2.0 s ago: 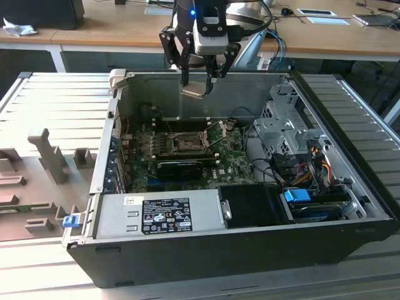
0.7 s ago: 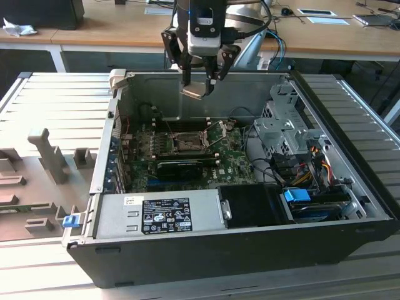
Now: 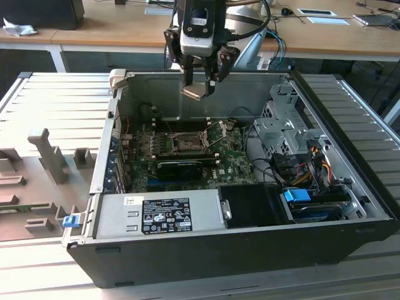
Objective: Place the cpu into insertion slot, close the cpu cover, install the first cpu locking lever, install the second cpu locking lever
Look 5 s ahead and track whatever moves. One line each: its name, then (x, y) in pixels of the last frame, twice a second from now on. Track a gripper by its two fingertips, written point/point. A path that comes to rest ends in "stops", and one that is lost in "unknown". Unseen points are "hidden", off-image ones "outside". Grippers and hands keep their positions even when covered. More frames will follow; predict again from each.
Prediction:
gripper: (208, 95)/(190, 86) (208, 96)/(192, 86) (208, 97)/(192, 87) (207, 98)/(192, 88) (206, 100)/(192, 89) (206, 101)/(193, 90) (206, 102)/(194, 90) (206, 103)/(195, 90) stops

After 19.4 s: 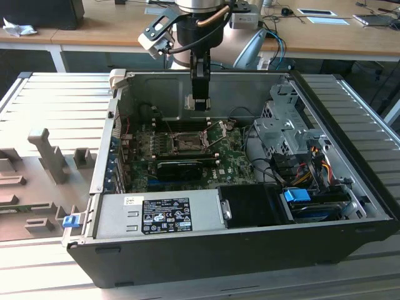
silver cpu chip: (198, 103) (197, 104) (197, 105) (197, 107) (196, 108) stops
gripper: (201, 111)/(201, 97) (201, 111)/(200, 98) (201, 112)/(199, 99) (201, 115)/(198, 102) (201, 117)/(198, 104) stops

